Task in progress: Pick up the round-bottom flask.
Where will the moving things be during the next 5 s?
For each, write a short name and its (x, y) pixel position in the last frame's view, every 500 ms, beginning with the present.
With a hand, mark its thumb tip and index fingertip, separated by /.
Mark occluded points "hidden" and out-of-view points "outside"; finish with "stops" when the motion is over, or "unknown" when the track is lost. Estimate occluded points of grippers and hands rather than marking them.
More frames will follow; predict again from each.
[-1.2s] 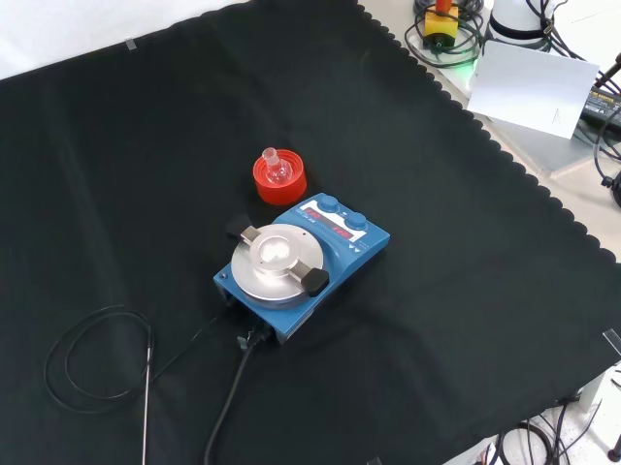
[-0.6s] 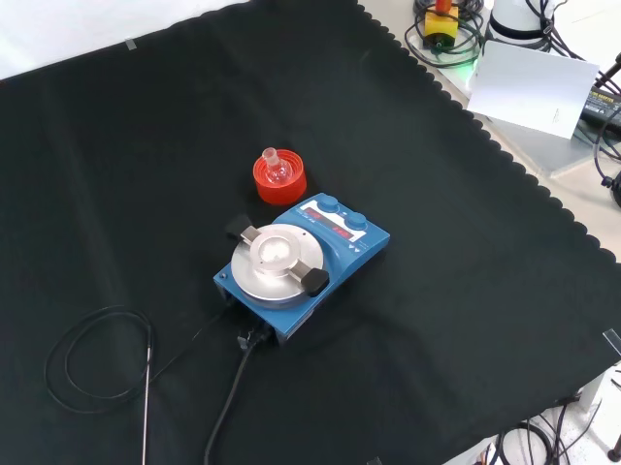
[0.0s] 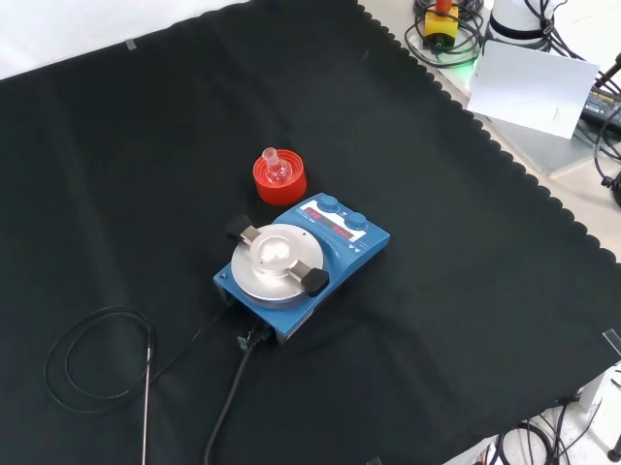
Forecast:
white five-fingered robot hand: outside outside outside outside outside (294, 88)/(225, 78) (296, 108)/(228, 102) (292, 125)/(228, 122) (290, 137)/(231, 138) (289, 145)/(241, 147) (287, 150)/(245, 151)

